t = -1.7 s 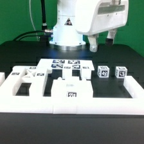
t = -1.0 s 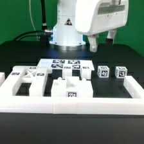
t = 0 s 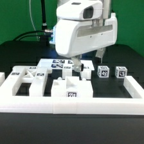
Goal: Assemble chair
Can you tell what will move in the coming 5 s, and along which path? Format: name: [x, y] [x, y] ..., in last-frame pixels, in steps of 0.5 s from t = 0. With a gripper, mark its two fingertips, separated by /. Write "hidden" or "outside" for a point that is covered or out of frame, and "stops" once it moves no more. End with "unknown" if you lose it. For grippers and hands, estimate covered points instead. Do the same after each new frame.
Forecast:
white chair seat: [72, 89] [72, 89] [72, 89] [71, 88] [70, 88] [72, 88] [86, 89] [102, 91] [108, 92] [110, 92] [110, 92]
gripper: [80, 70]/[96, 65] [73, 79]/[96, 75] [76, 78]/[102, 77] [74, 88]/[99, 89] [79, 91]/[98, 91] [88, 91]/[89, 91] [96, 91]/[97, 91] [117, 95]/[118, 95] [127, 96]/[128, 95] [119, 94]/[128, 94] [105, 75]/[132, 74]

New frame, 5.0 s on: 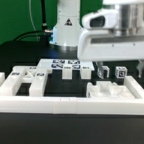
gripper: [105, 75]/[132, 74] [85, 64]/[110, 63] [76, 67]/[99, 67] [77, 69]/[99, 69] [77, 68]/[99, 66] [75, 68]/[95, 66] [74, 67]/[95, 67] [79, 68]/[91, 67] [85, 66]/[86, 66] [91, 50]/[91, 50] [81, 58]/[97, 57]

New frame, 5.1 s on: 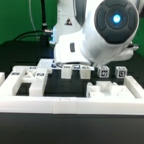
white chair leg with tags: [85, 72] [85, 72] hidden hidden hidden [90, 67] [94, 58] [100, 54] [106, 55] [113, 57] [130, 66]
gripper: [81, 60]/[97, 59] [77, 70]/[98, 68] [76, 74]/[97, 72] [80, 75]/[93, 74] [82, 73]/[91, 72] [85, 68]/[95, 67] [90, 60]/[100, 59] [91, 55]/[102, 54] [103, 42]/[115, 42] [109, 45]/[121, 44] [125, 53]/[137, 52]

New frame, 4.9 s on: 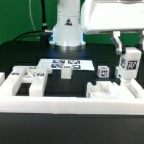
white chair seat: [110, 92] [110, 92] [110, 92] [110, 92] [112, 92] [113, 92] stops
white chair leg with tags: [130, 65] [131, 70] [130, 74] [129, 78] [130, 80] stops
gripper: [125, 53]/[137, 52] [128, 57]/[140, 57] [125, 62]/[137, 61] [125, 66]/[137, 65] [129, 68]/[140, 68] [127, 68]/[139, 67] [118, 60]/outside [117, 58]/[143, 57] [118, 64]/outside [117, 69]/[143, 66] [126, 68]/[137, 67]

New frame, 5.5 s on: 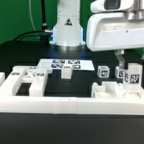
gripper: [128, 69]/[140, 68] [128, 68]/[141, 69] [125, 68]/[143, 69] [119, 69]/outside [119, 71]/outside [123, 72]/[143, 69] [129, 71]/[138, 70] [128, 73]/[142, 72] [126, 72]/[140, 72] [127, 72]/[137, 73] [122, 72]/outside

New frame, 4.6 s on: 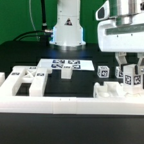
gripper: [128, 72]/[137, 73] [121, 73]/outside [119, 75]/outside [120, 74]/outside [128, 73]/[139, 72] [130, 73]/[143, 73] [130, 72]/[143, 74] [135, 72]/[142, 74] [131, 72]/outside [121, 72]/outside [118, 72]/outside

